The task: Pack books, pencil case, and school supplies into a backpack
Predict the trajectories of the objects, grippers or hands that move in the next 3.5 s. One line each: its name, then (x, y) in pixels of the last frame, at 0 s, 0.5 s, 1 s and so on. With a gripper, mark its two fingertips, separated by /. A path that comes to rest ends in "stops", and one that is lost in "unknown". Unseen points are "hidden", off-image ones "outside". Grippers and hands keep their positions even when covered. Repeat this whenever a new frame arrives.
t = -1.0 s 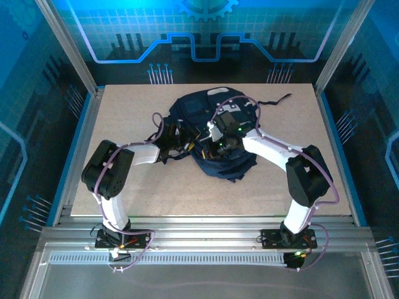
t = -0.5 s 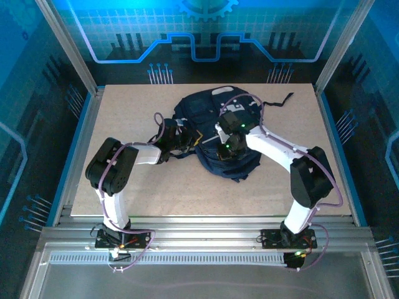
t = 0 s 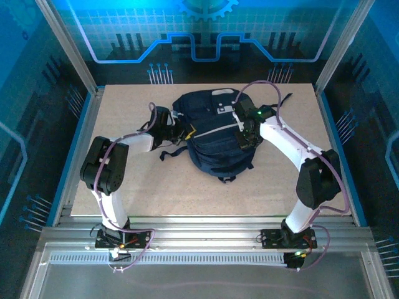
navy blue backpack: (217, 130) (210, 127) (203, 124) stops
left gripper: (195, 130)/(187, 139) (187, 132)/(177, 148) (180, 135)/(167, 158) (180, 135)/(166, 157) (180, 134)/(168, 153) (181, 133)/(170, 150) (166, 136)/(160, 148) (146, 138)/(147, 147)
right gripper: (243, 148)/(245, 148) (218, 147)/(222, 148) (194, 147)/(200, 147) (197, 143)/(203, 145) (205, 139)/(213, 143) (214, 135)/(222, 141) (233, 143)/(238, 143) (256, 154)/(256, 146)

